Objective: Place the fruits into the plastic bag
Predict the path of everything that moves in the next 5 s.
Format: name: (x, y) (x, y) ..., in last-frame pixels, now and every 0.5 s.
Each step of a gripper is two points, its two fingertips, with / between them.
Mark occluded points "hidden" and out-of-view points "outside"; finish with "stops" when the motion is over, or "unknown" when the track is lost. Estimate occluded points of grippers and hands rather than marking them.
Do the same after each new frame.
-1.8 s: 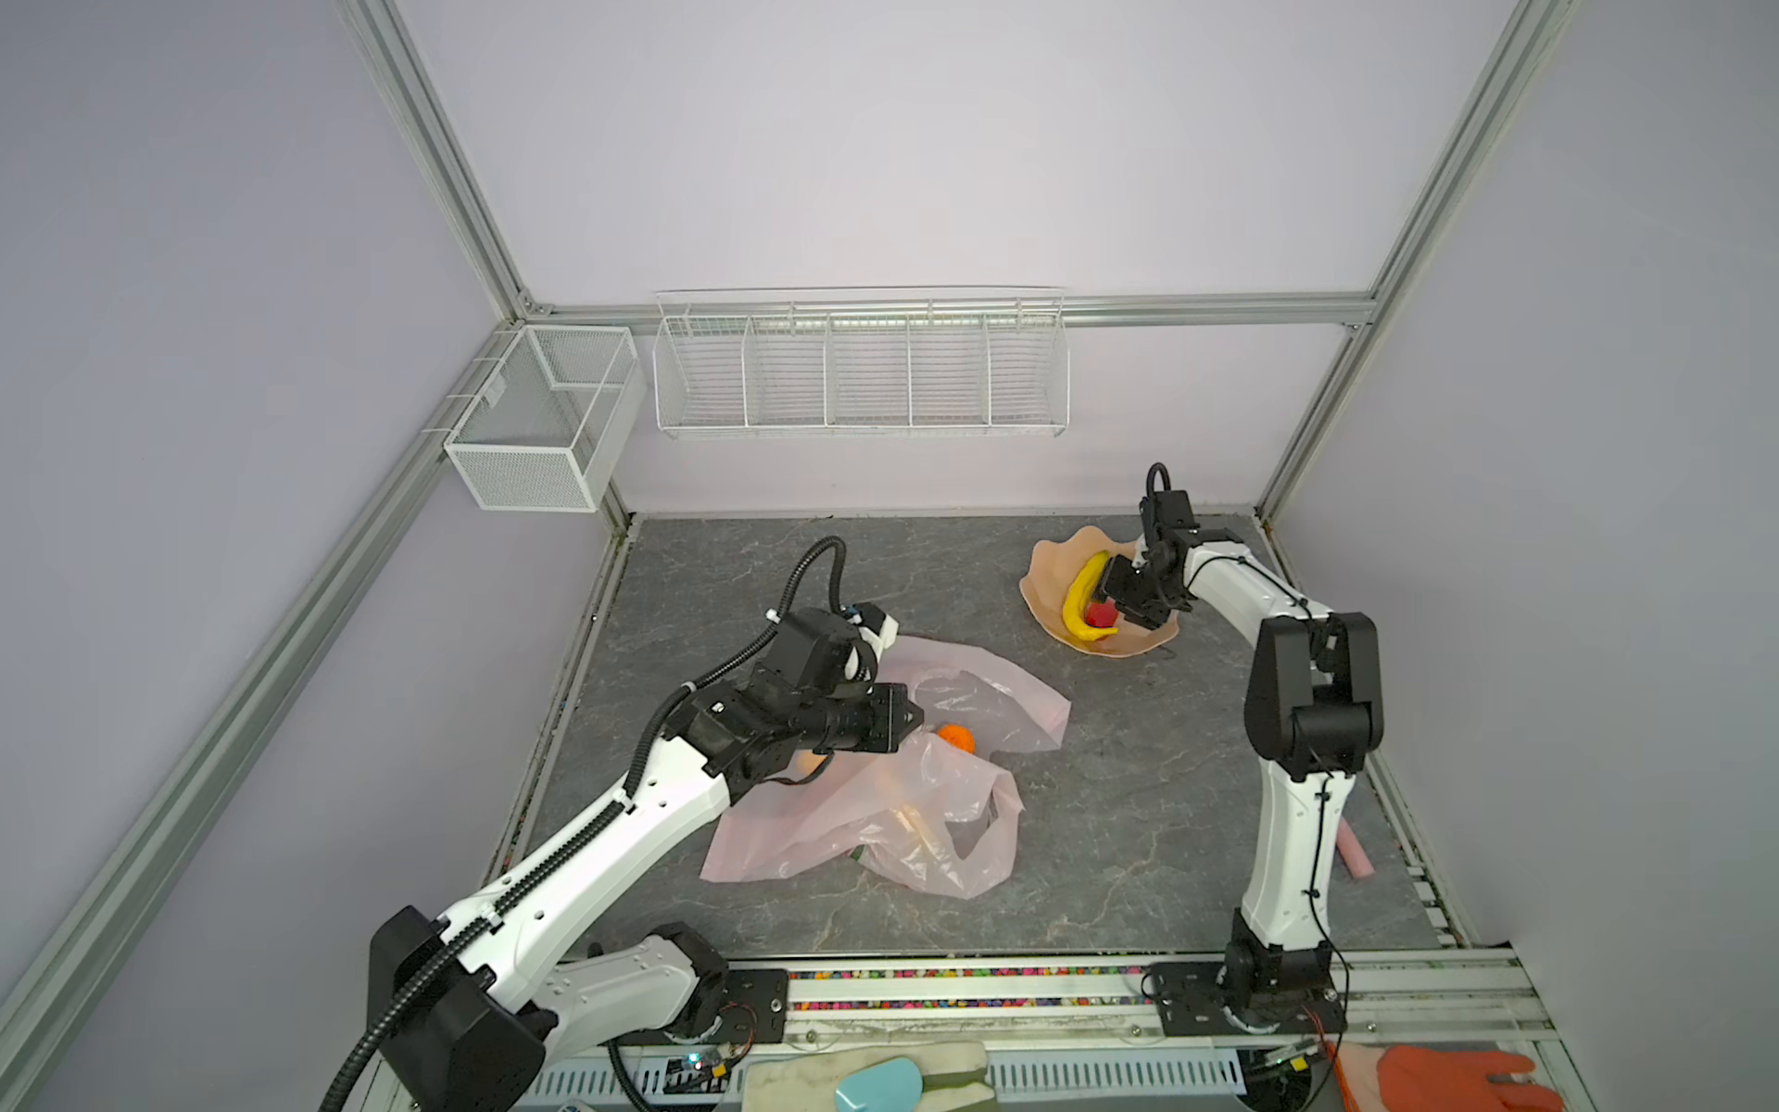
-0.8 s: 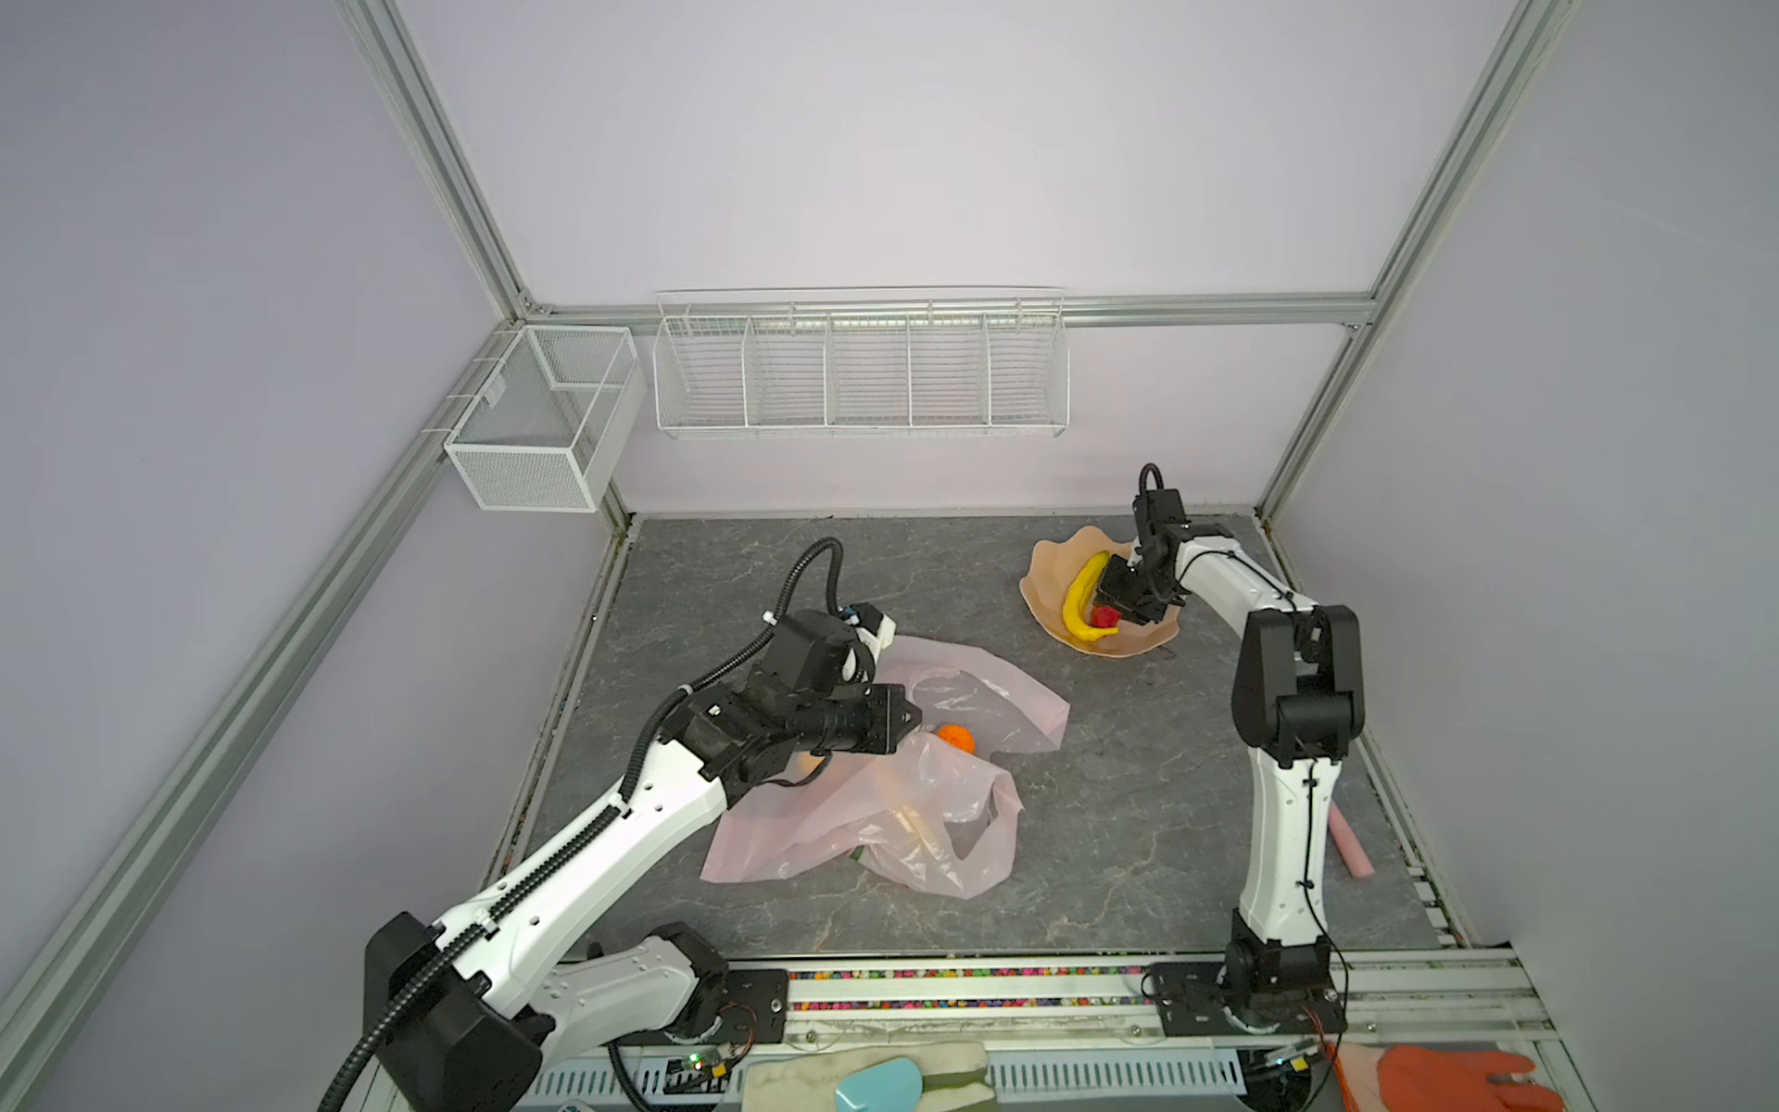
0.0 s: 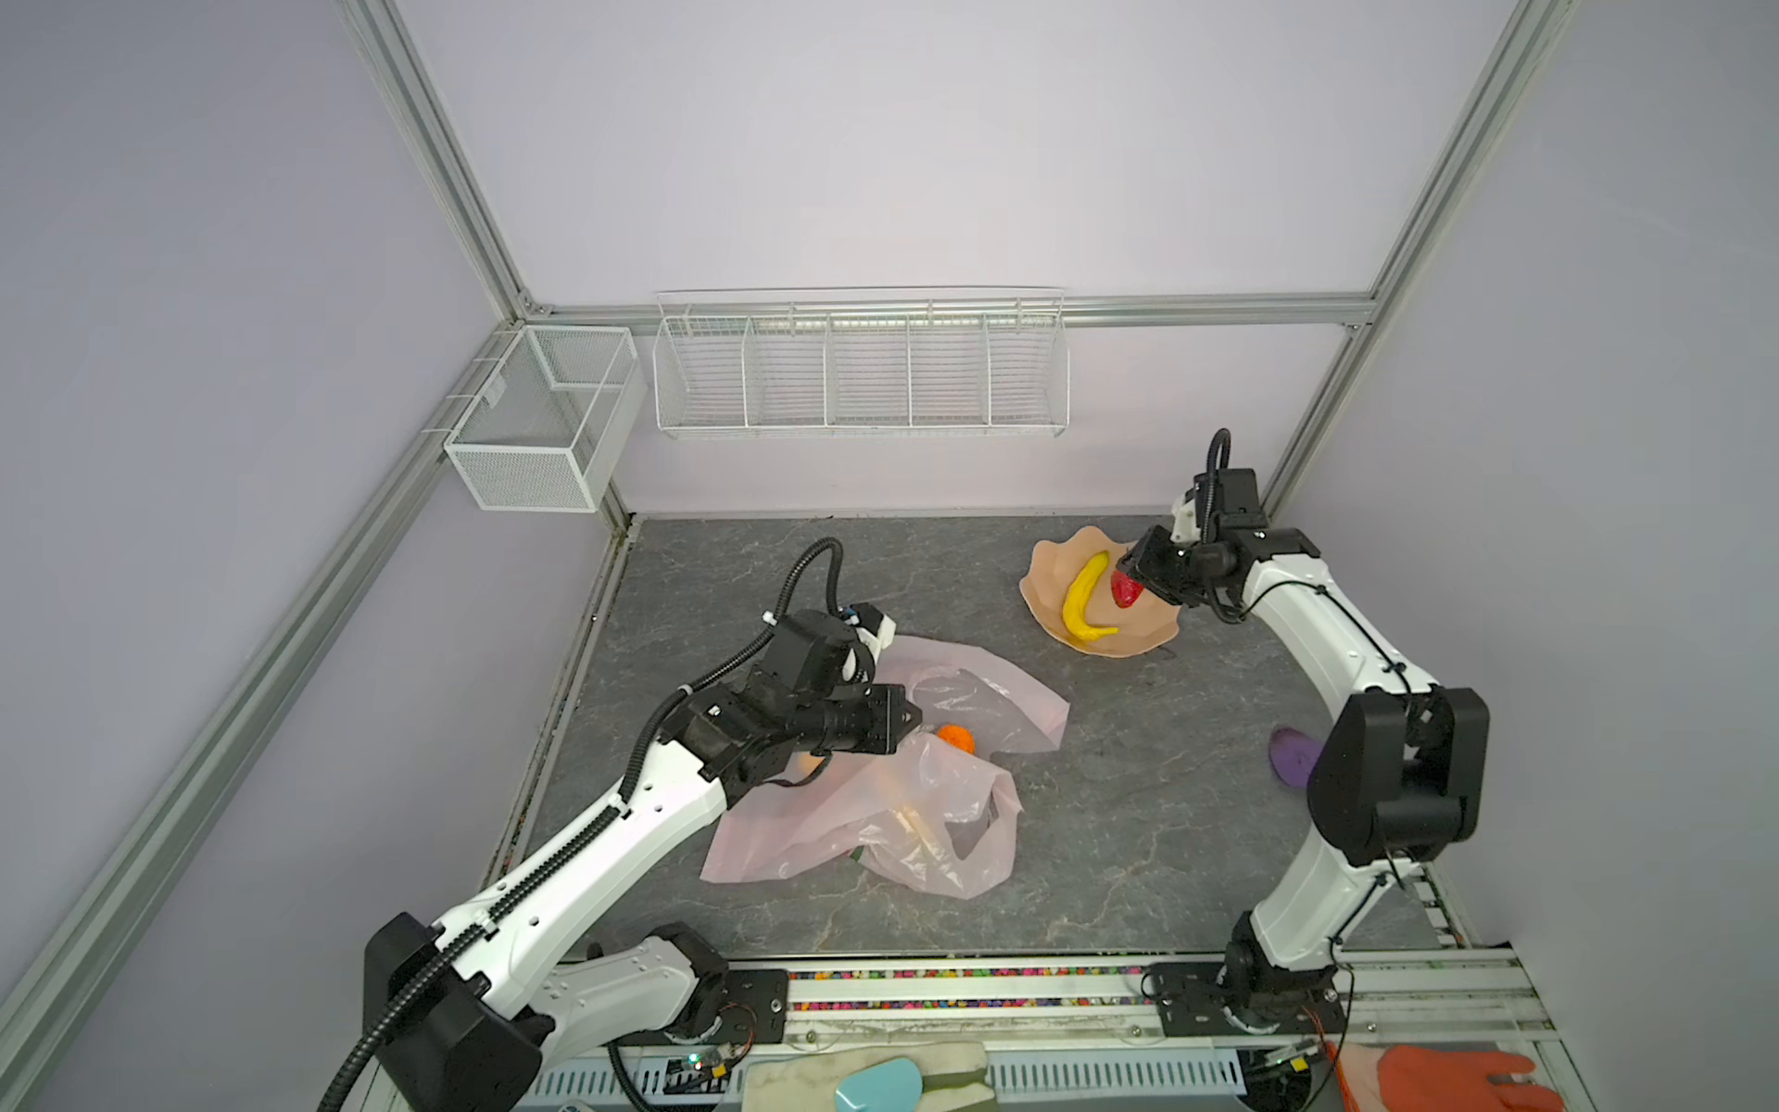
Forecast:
red strawberry: (1126, 587) (1112, 625) (1115, 717) (1107, 747) (1046, 765) hidden hidden hidden hidden hidden hidden
robot's right gripper: (1123, 561)/(1142, 573) (1109, 597)/(1122, 611) (1111, 689)/(1122, 704) (1107, 726)/(1116, 742) (1041, 734)/(1051, 748) (925, 731)/(938, 743) (851, 749)/(865, 760) (850, 744)/(879, 767) (909, 736)/(940, 762) (986, 720)/(1022, 752) (1066, 713)/(1104, 752)

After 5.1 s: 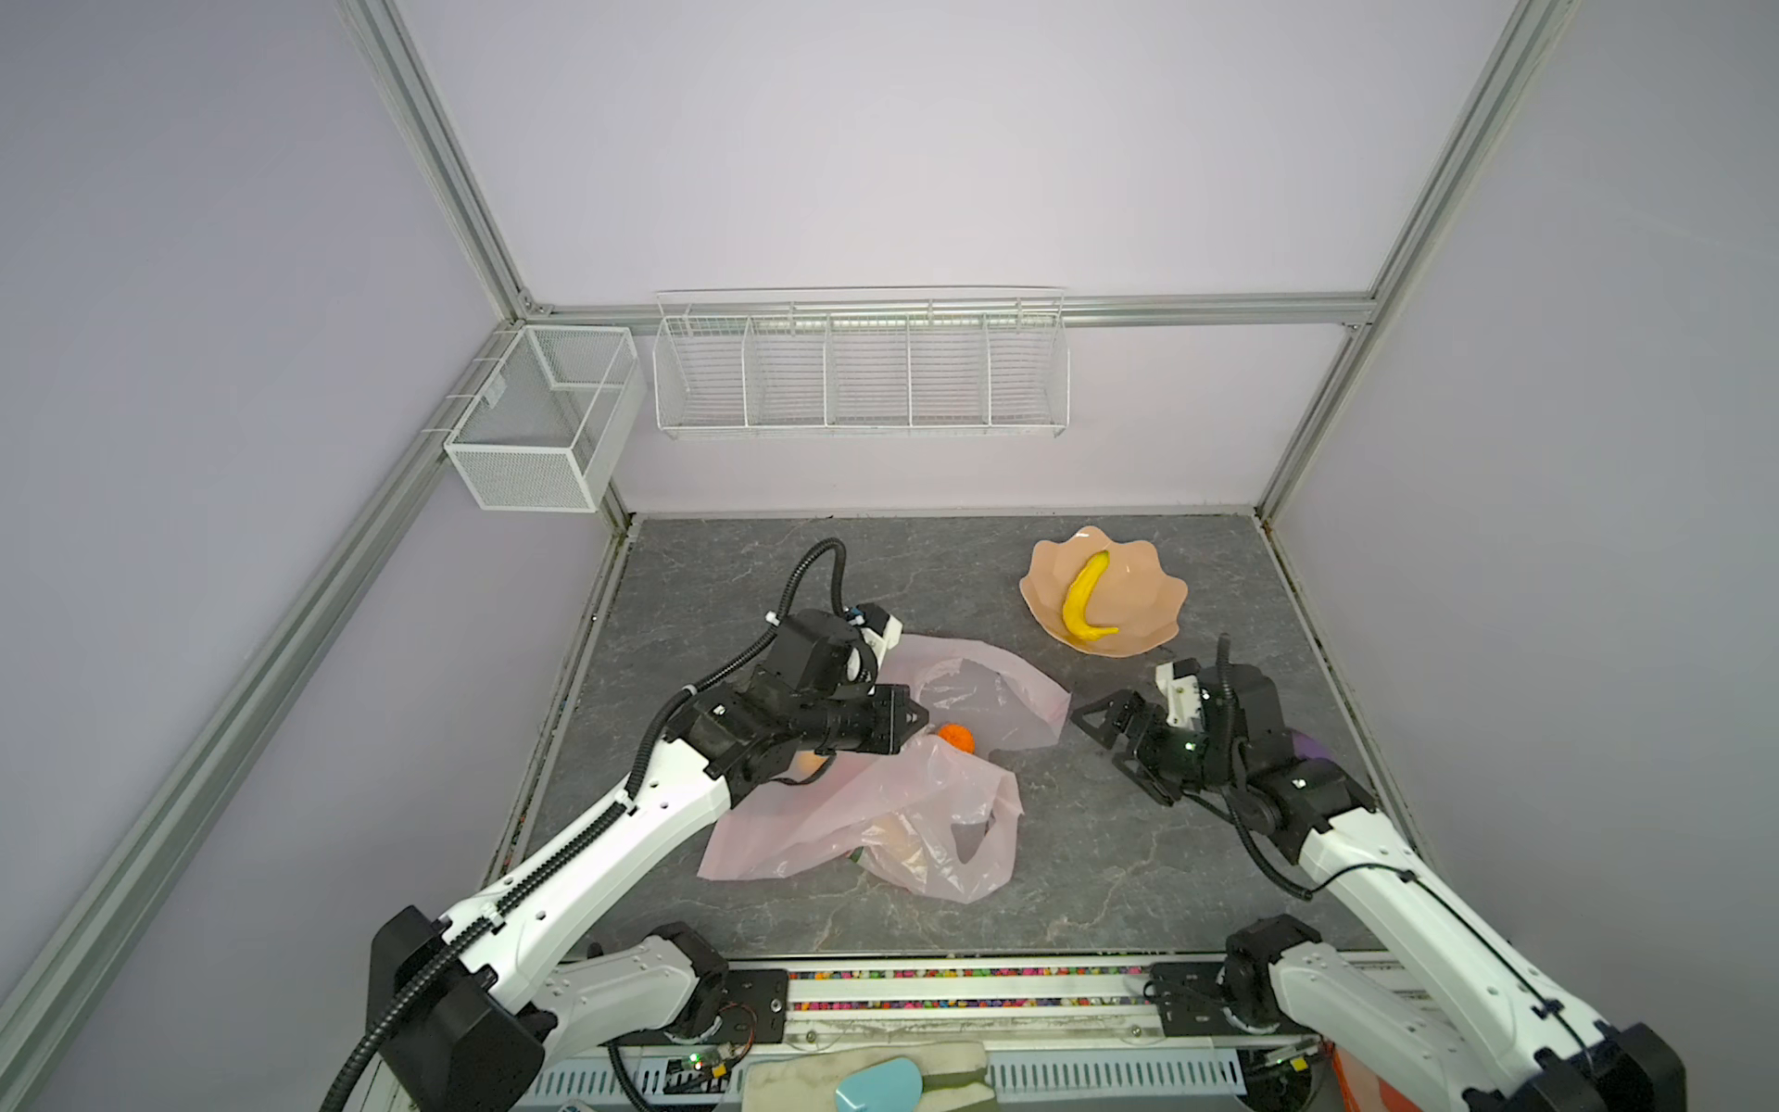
yellow banana: (1081, 595) (1081, 595) (1081, 595) (1081, 595) (1081, 595) (1084, 595) (1092, 584) (1104, 562) (1120, 648) (1131, 739) (1056, 748)
robot's right gripper: (1072, 714)/(1110, 754) (1084, 713)/(1114, 745) (1100, 608)/(1124, 631) (1089, 590)/(1113, 610) (1070, 601)/(1094, 620) (1064, 604)/(1079, 616) (1072, 587)/(1084, 597) (1083, 567)/(1094, 577) (1093, 655)/(1103, 665) (1103, 745)/(1111, 755) (1039, 759)/(1048, 768)

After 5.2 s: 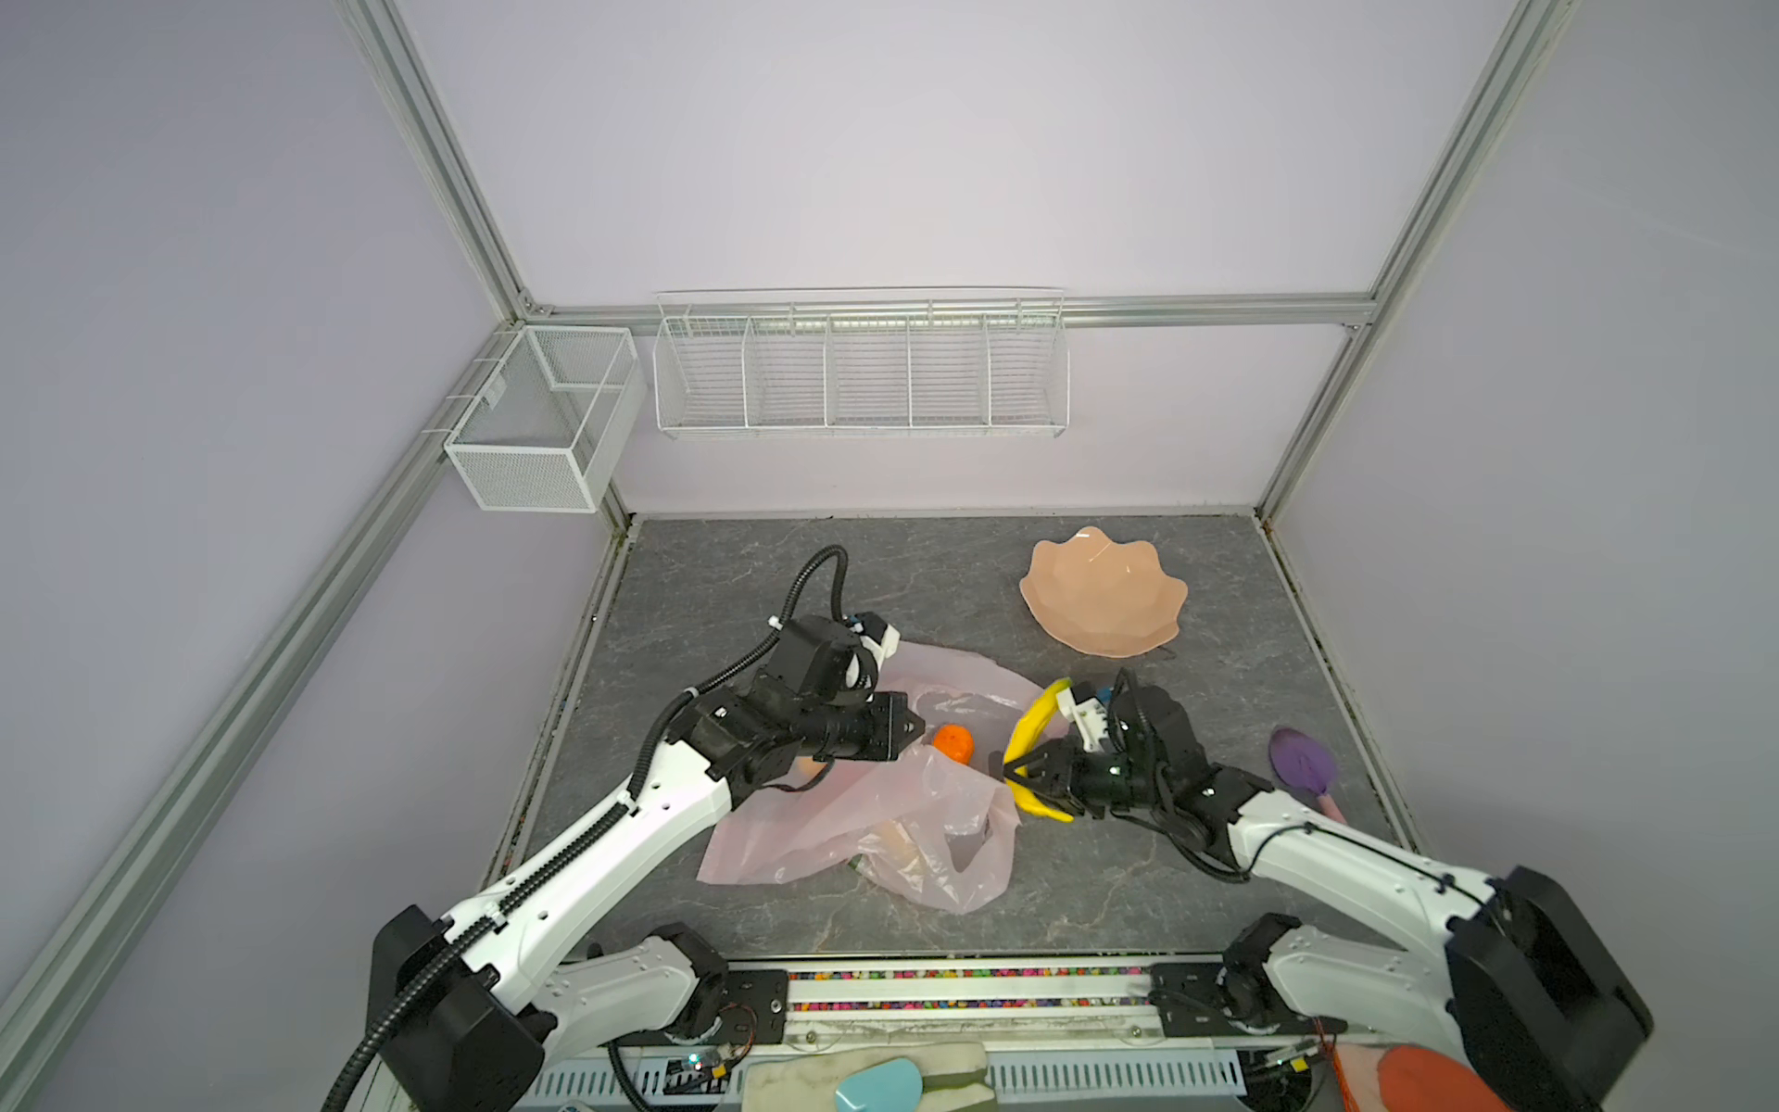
robot's left gripper: (920, 728)/(922, 728) (921, 727)/(922, 727) (917, 724)/(918, 724) (927, 720)/(928, 720) (918, 723)/(919, 723) (923, 723)/(925, 723) (925, 723)/(927, 723) (926, 724)/(928, 724) (890, 692)/(943, 699) (980, 716)/(1040, 779) (1019, 777)/(1061, 858)
robot's right gripper: (1003, 768)/(1012, 776) (870, 758)/(881, 763) (839, 762)/(864, 777) (874, 754)/(915, 772) (944, 747)/(998, 759) (1018, 731)/(1082, 715) (1010, 703)/(1070, 674) (984, 697)/(1035, 661) (1005, 684)/(1009, 681) stops

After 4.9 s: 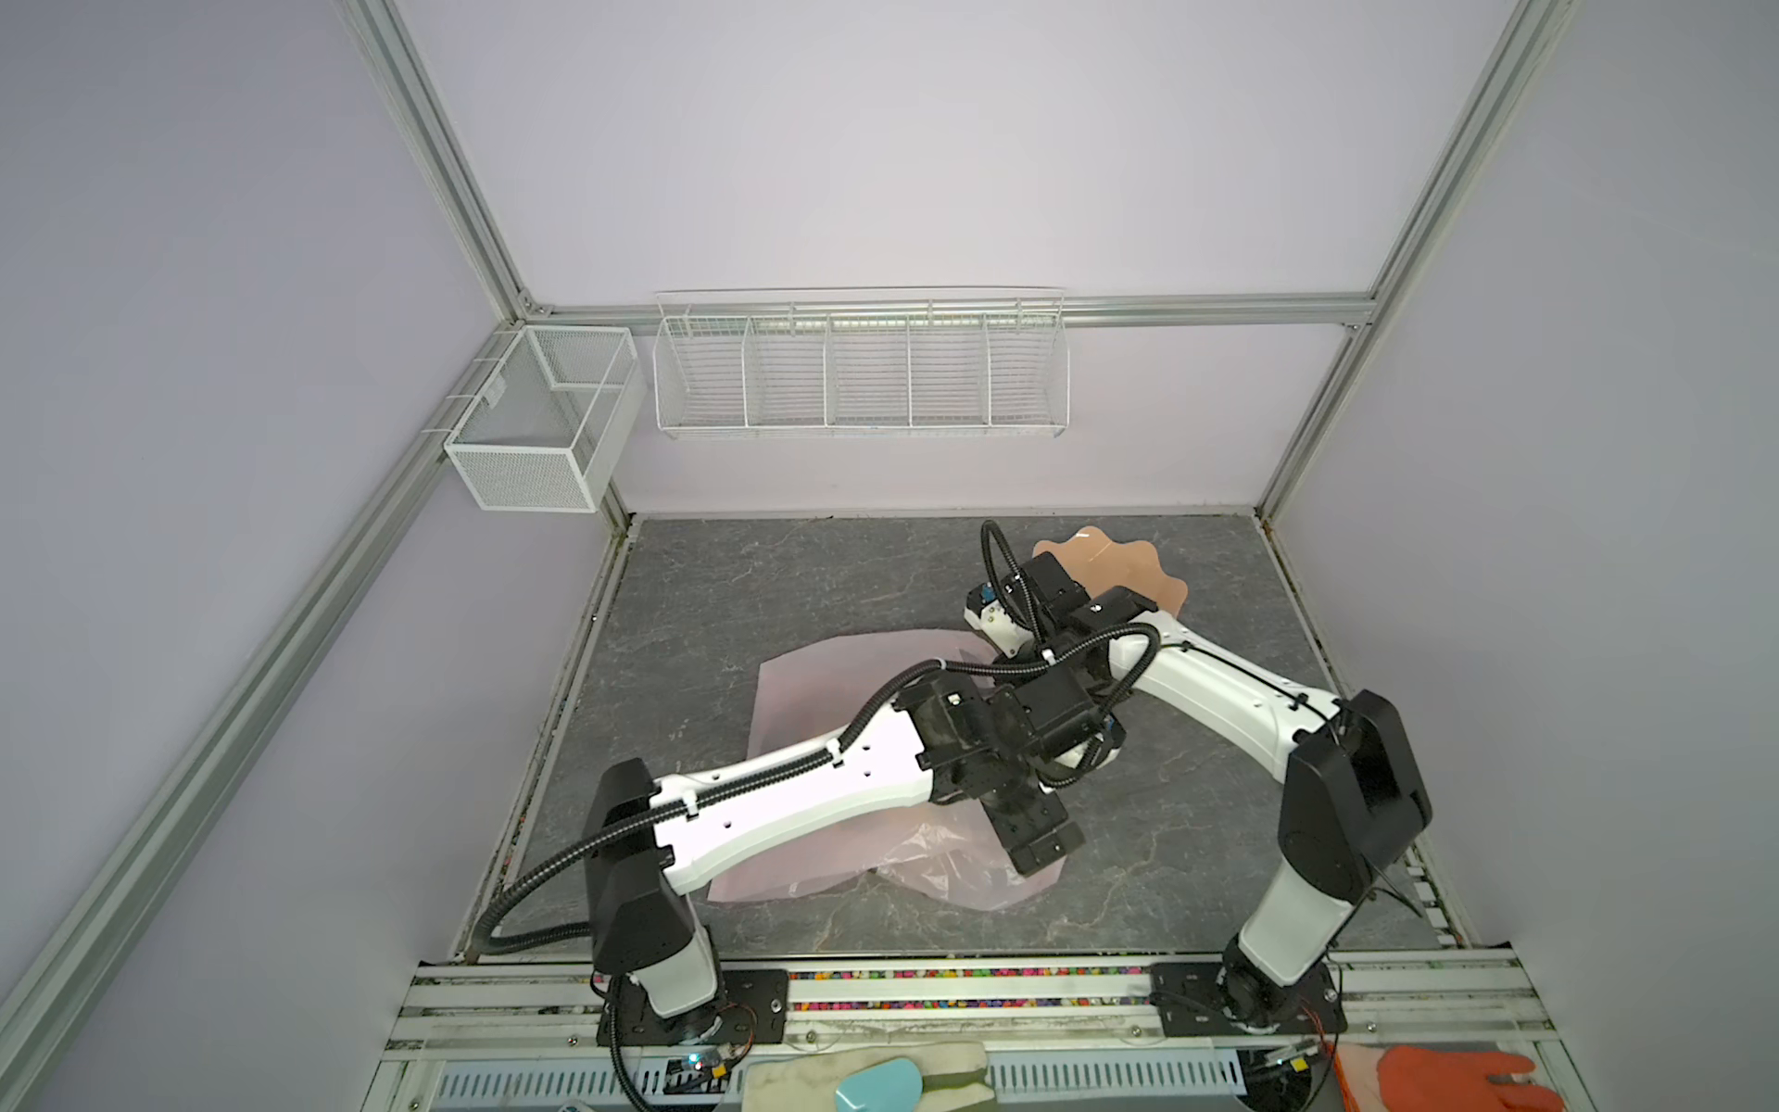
red strawberry: hidden hidden hidden hidden (1009, 703) hidden hidden (953, 728) (949, 729) (945, 731) hidden
yellow banana: hidden hidden hidden hidden (1062, 690) (1040, 706) hidden hidden hidden (1023, 803) (1023, 856)
pink plastic bag: (878, 773) (878, 773) (878, 765) (917, 730) (997, 657) (990, 657) (1001, 669) (1000, 695) (1000, 709) (1003, 733) (1008, 821)
orange fruit: hidden hidden hidden hidden (1073, 693) (1009, 701) (1031, 723) (1037, 737) (1038, 738) (1039, 739) hidden
robot's left gripper: (1015, 773)/(1059, 853) (1020, 814)/(1047, 887) (1020, 850)/(1020, 853) (1000, 755)/(1001, 757) (853, 603)/(855, 604) (865, 577)/(867, 578) (840, 556)/(842, 556) (848, 596)/(850, 596) (817, 581)/(860, 584) (755, 593)/(813, 590) (743, 634)/(806, 623)
robot's right gripper: (996, 681)/(1000, 678) (998, 679)/(1002, 677) (1000, 679)/(1002, 677) (1043, 637)/(1044, 637) (1102, 521)/(1103, 521) (1136, 551)/(1138, 551) (1155, 559)/(1157, 560) (1129, 592)/(1136, 597) (1110, 581)/(1142, 604) (1135, 568)/(1184, 592) (1179, 566)/(1229, 592)

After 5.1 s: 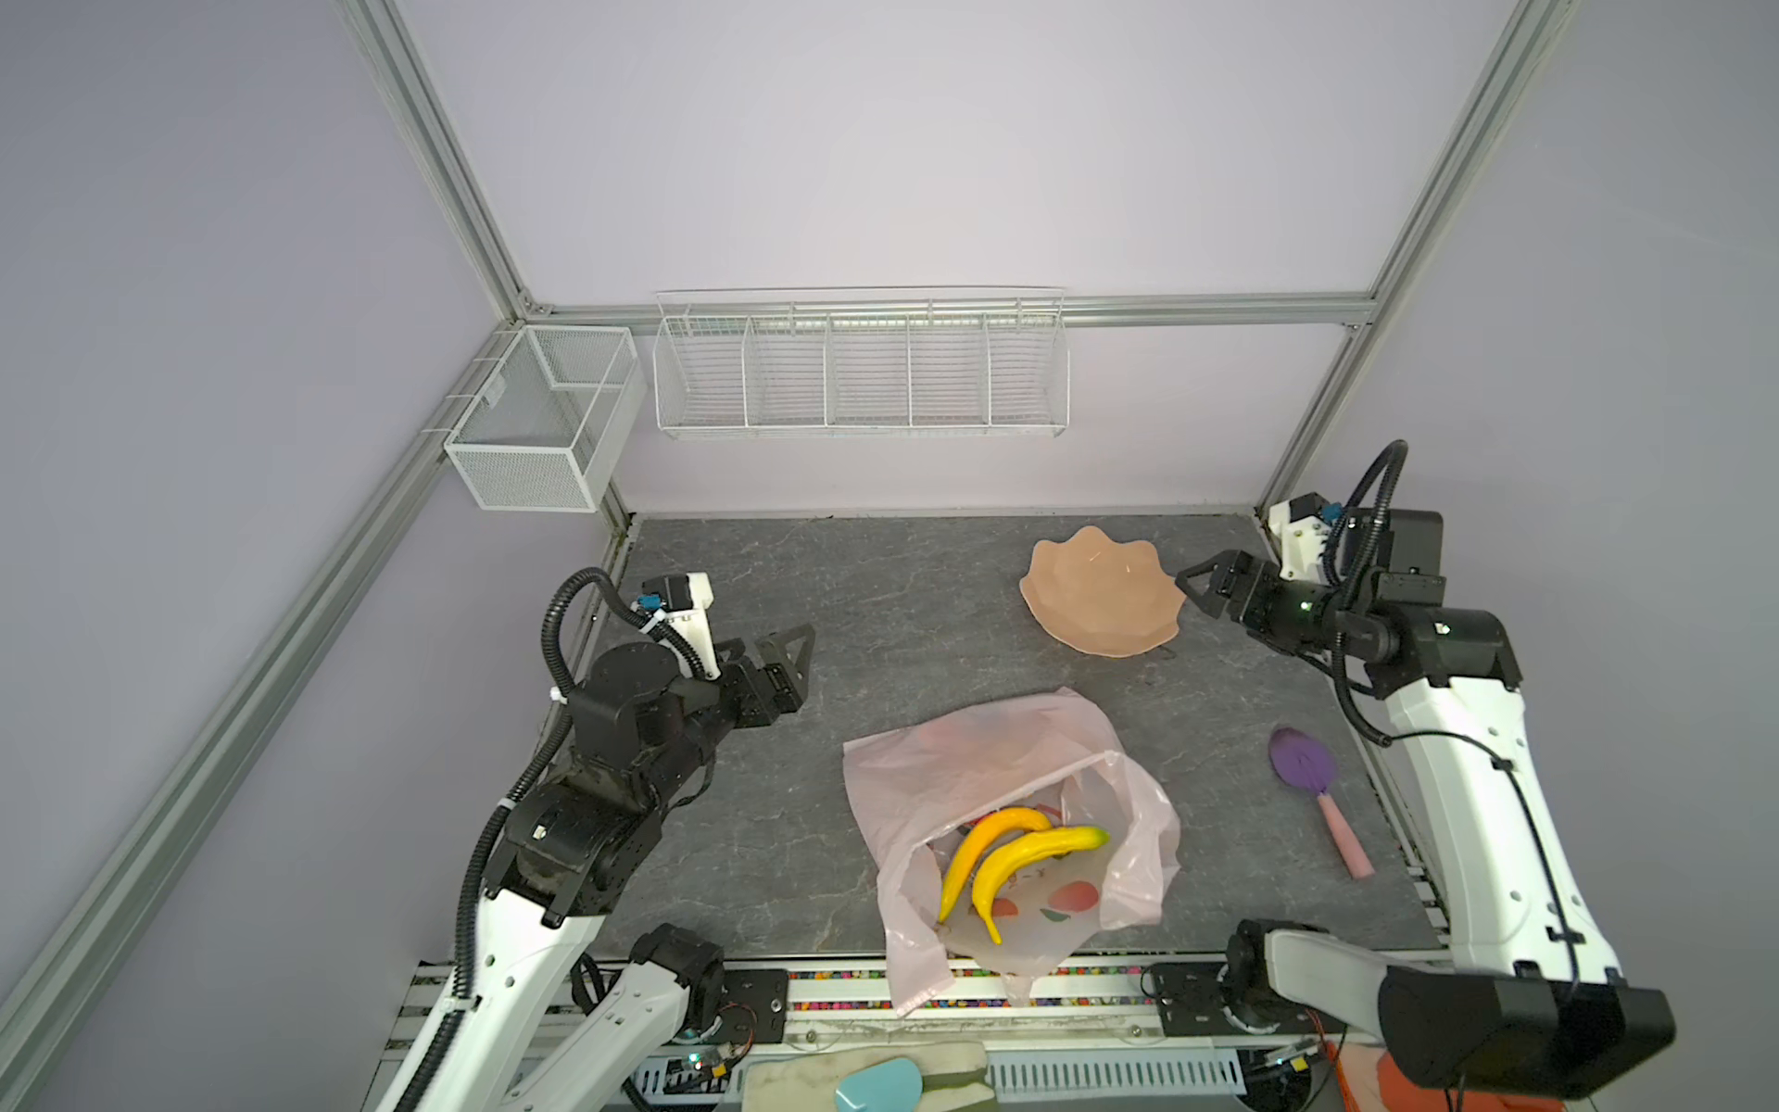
yellow banana: (1023, 865) (1020, 865) (1020, 865) (1020, 865) (1017, 866) (1016, 841) (960, 762) (947, 744) (959, 759) (951, 775) (951, 776)
pink plastic bag: (1009, 834) (1009, 837) (1009, 837) (1009, 837) (1012, 835) (1003, 785) (972, 670) (960, 643) (955, 664) (943, 706) (942, 712)
robot's left gripper: (744, 642)/(808, 630) (729, 704)/(797, 688) (745, 713)/(810, 699) (855, 818)/(917, 845) (891, 858)/(926, 872) (891, 751)/(893, 751) (872, 561)/(874, 561) (869, 538)/(870, 538) (853, 568)/(865, 567) (746, 555)/(813, 540) (736, 600)/(803, 585)
robot's right gripper: (1180, 578)/(1230, 604) (1188, 672)/(1246, 697) (1174, 673)/(1228, 693) (1111, 751)/(1154, 750) (1091, 791)/(1132, 784) (1084, 728)/(1086, 727) (1076, 562)/(1078, 562) (1075, 545)/(1076, 546) (1072, 568)/(1082, 571) (1156, 551)/(1211, 573) (1197, 567)/(1249, 589)

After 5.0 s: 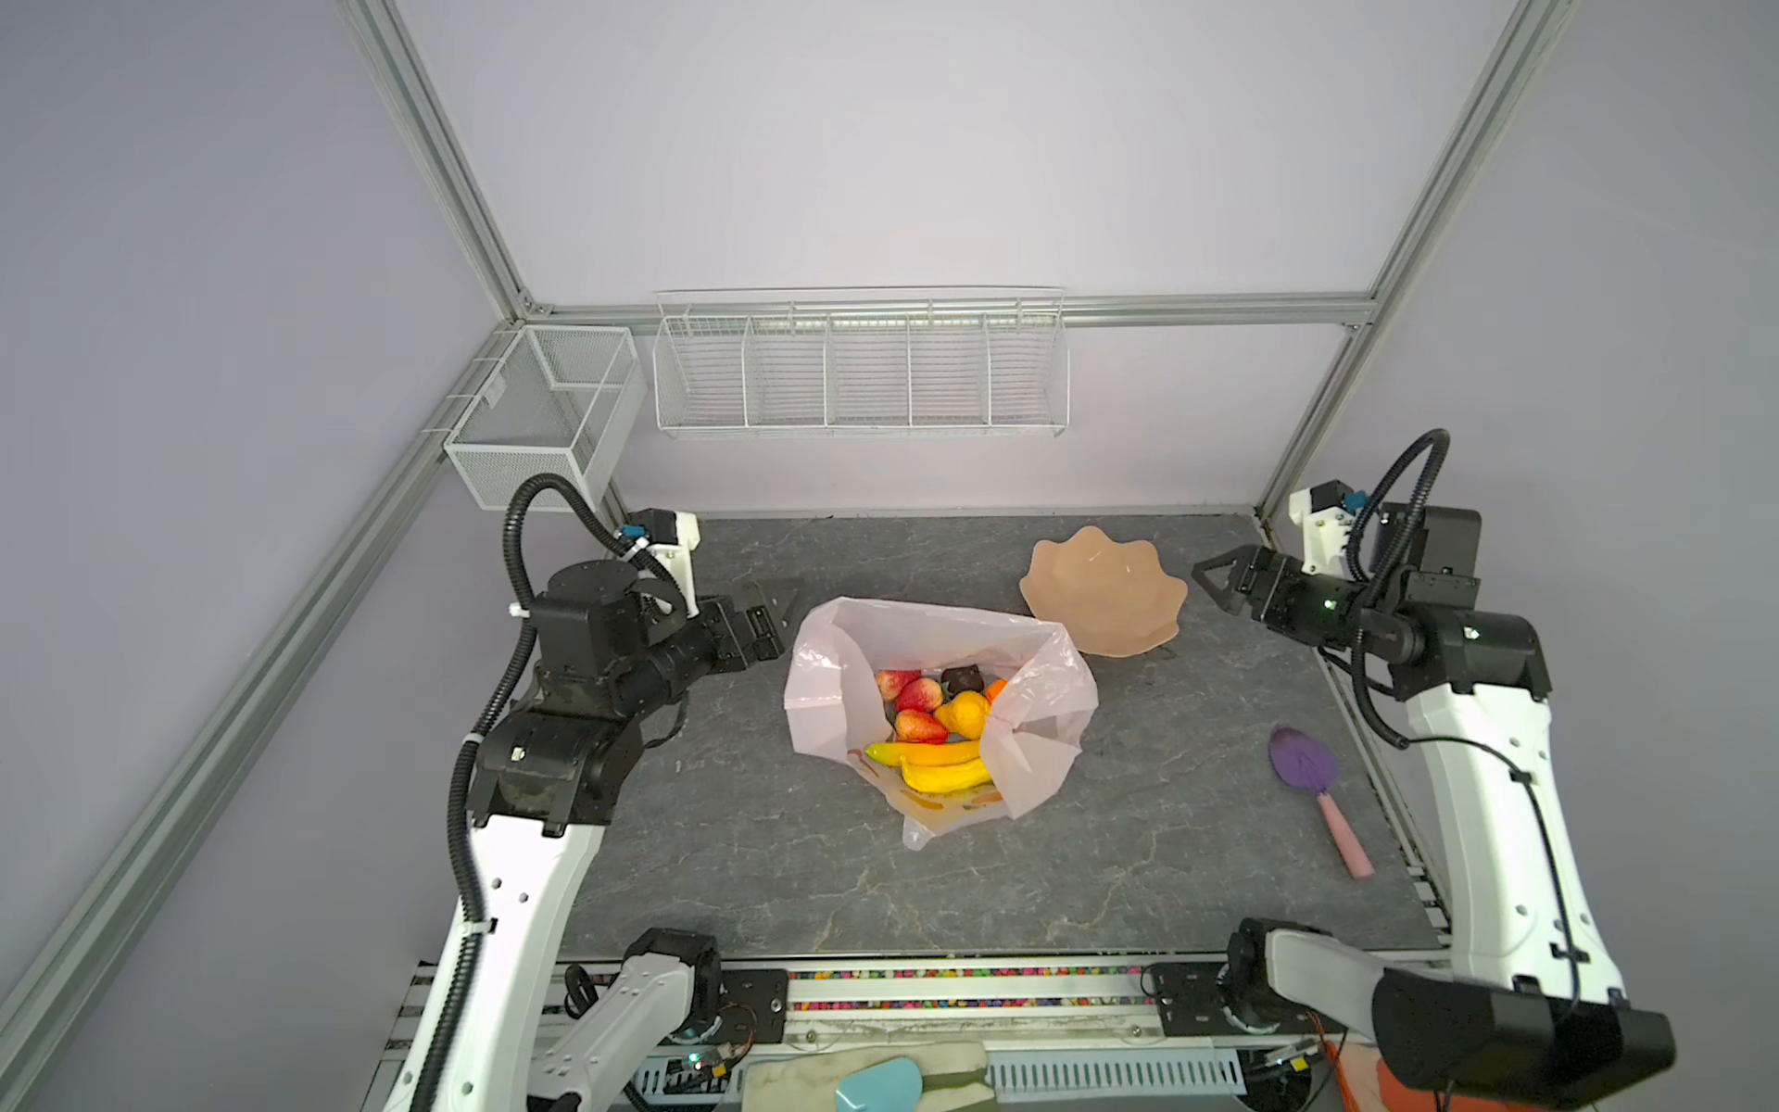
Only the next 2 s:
robot's left gripper: (734, 600)/(802, 585) (677, 685)/(751, 660) (652, 712)/(725, 685) (650, 692)/(720, 670) (668, 650)/(736, 635)
robot's right gripper: (1197, 570)/(1248, 591) (1199, 645)/(1255, 664) (1203, 694)/(1264, 714) (1178, 664)/(1238, 673) (1173, 659)/(1233, 666)

